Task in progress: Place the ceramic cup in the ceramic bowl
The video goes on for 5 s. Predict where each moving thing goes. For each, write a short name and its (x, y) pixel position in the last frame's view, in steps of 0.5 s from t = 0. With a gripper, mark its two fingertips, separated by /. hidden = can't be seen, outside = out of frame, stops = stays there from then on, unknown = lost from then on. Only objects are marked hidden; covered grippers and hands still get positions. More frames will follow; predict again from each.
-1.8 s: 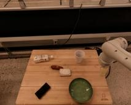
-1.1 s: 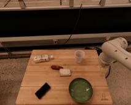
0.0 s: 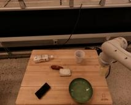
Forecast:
robot's right gripper: (100, 74)/(96, 60) (98, 70)/(93, 56) (94, 66)/(89, 53) (93, 64)/(87, 51) (91, 63)/(85, 50) (89, 62)/(83, 51) (87, 63)/(81, 52) (86, 64)/(79, 53) (86, 64)/(79, 54) (85, 65)/(78, 55) (85, 65)/(78, 55)

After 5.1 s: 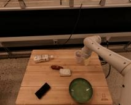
translucent white cup: (80, 57) (80, 57) (80, 57) (80, 57) (79, 57) (79, 58) (78, 59) (78, 60) (78, 59) (78, 60) (78, 61)
robot's right gripper: (85, 66)/(78, 55) (85, 66)/(78, 56) (85, 66)/(77, 56) (84, 66)/(77, 56) (83, 66)/(77, 58) (81, 63)/(79, 62) (80, 63)/(80, 63) (80, 63)/(79, 63) (80, 63)/(80, 62) (81, 64)/(80, 64) (81, 66)/(81, 65)

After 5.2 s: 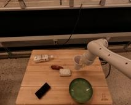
translucent white cup: (78, 62) (78, 66) (78, 71) (78, 73) (77, 75) (77, 75) (77, 76) stops
green ceramic bowl: (81, 90) (81, 90) (81, 90) (81, 90) (81, 89) (80, 88) (80, 87) (80, 88) stops
robot's right gripper: (82, 68)/(81, 67) (82, 72)/(81, 71) (82, 76)/(81, 75) (82, 80)/(81, 79) (81, 80)/(80, 80) (81, 82)/(80, 81) stops

